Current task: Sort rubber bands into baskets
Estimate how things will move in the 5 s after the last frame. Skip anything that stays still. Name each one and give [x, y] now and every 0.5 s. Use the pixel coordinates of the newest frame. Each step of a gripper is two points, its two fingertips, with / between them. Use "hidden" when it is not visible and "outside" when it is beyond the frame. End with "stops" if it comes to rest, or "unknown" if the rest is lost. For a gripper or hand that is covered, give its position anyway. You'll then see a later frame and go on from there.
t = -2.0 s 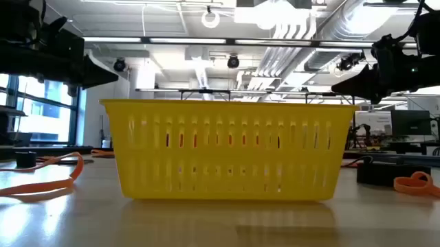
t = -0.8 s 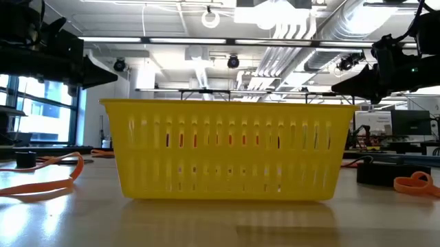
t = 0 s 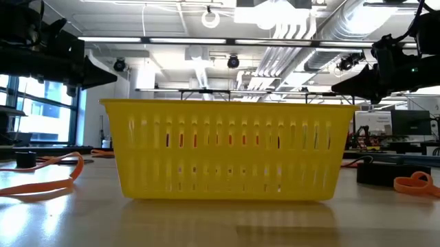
robot's right gripper: [332, 90]/[332, 90] [332, 90]/[332, 90] [332, 90]/[332, 90] [331, 89]/[331, 89] [333, 58]/[333, 58] [313, 51]/[313, 51] [288, 43]/[288, 43] [284, 51]/[288, 55] [292, 74]/[298, 79] [301, 102]/[307, 105] [314, 110]/[320, 112]

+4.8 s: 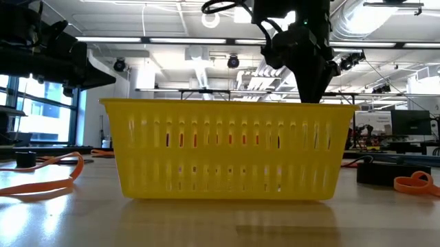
robot's right gripper: [307, 108]/[312, 110] [322, 119]/[330, 120] [354, 156]/[358, 152] [365, 164]/[366, 161] [337, 146]/[337, 146] [350, 155]/[351, 153] [358, 162]/[358, 159] [355, 162]/[355, 162] [351, 155]/[351, 154] [359, 161]/[360, 157] [357, 161]/[357, 159]

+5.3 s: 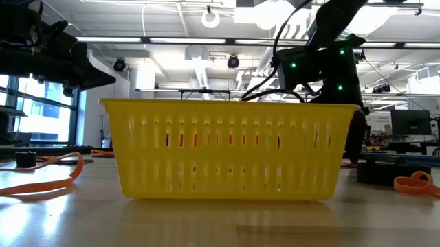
thin black rubber band: [353, 163] [353, 163] [353, 163] [349, 152] [340, 144] [316, 127] [301, 104] [284, 86] [251, 78] [242, 93] [233, 113]
robot's right gripper: [354, 162]/[354, 159] [357, 163]/[357, 161] [360, 160]/[360, 159] [349, 138]/[349, 138] [330, 133]/[330, 133] [306, 107]/[306, 107] [309, 72]/[309, 72] [284, 56]/[284, 56] [259, 53]/[259, 53] [244, 68]/[244, 68] [236, 89]/[236, 89]

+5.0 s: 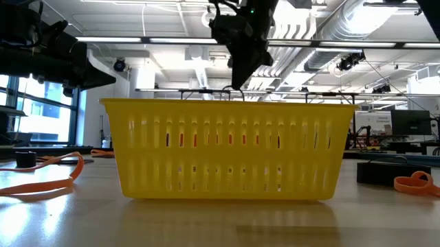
robot's left gripper: [116, 81]/[116, 81] [116, 81]/[116, 81] [116, 81]/[116, 81] [116, 81]/[116, 81] [116, 81]/[116, 81] [116, 81]/[116, 81] [116, 81]/[116, 81] [116, 81]/[116, 81] [116, 81]/[116, 81] [117, 99]/[117, 99] [117, 108]/[117, 108]
robot's right gripper: [236, 89]/[236, 89] [231, 113]/[231, 113] [231, 131]/[231, 131] [229, 134]/[235, 134] [240, 123]/[240, 123] [263, 92]/[263, 92] [257, 92]/[257, 92] [241, 88]/[241, 88] [235, 122]/[235, 122] [257, 114]/[257, 114] [281, 109]/[281, 109]

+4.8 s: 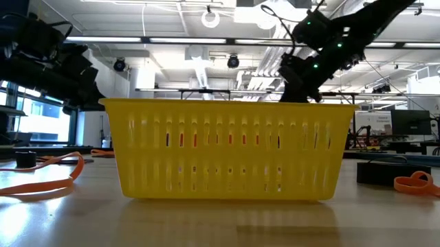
robot's left gripper: [117, 108]/[117, 108] [117, 108]/[117, 108] [116, 108]/[116, 108] [113, 107]/[113, 107] [117, 89]/[117, 89] [118, 89]/[118, 89] [118, 89]/[118, 89] [122, 87]/[122, 87] stops
robot's right gripper: [276, 111]/[276, 111] [286, 114]/[286, 114] [301, 125]/[301, 125] [313, 131]/[315, 130] [323, 142]/[330, 140] [323, 153]/[330, 152] [326, 158]/[332, 156] [329, 157]/[330, 157] [332, 159]/[332, 159] [331, 139]/[331, 139] [319, 120]/[320, 120]

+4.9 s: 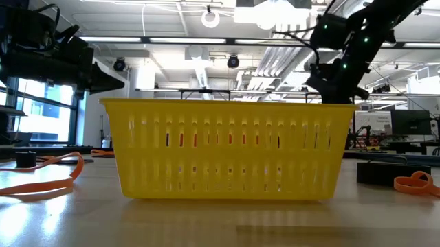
orange rubber band: hidden hidden hidden hidden hidden hidden [267, 66] [234, 81] [215, 133] [224, 160] [231, 180]
robot's left gripper: [125, 86]/[125, 86] [124, 87]/[124, 87] [124, 89]/[124, 89] [124, 89]/[124, 89] [126, 86]/[126, 86] [125, 79]/[125, 79] [124, 77]/[124, 77] [121, 79]/[121, 79] [121, 79]/[121, 79] [124, 87]/[124, 87] [125, 88]/[125, 88]
robot's right gripper: [320, 121]/[320, 121] [325, 140]/[332, 139] [325, 160]/[332, 159] [326, 156]/[327, 156] [313, 133]/[313, 133] [286, 81]/[286, 81] [272, 35]/[272, 35] [227, 59]/[227, 59] [223, 124]/[223, 124] [233, 134]/[233, 134] [227, 104]/[231, 123]

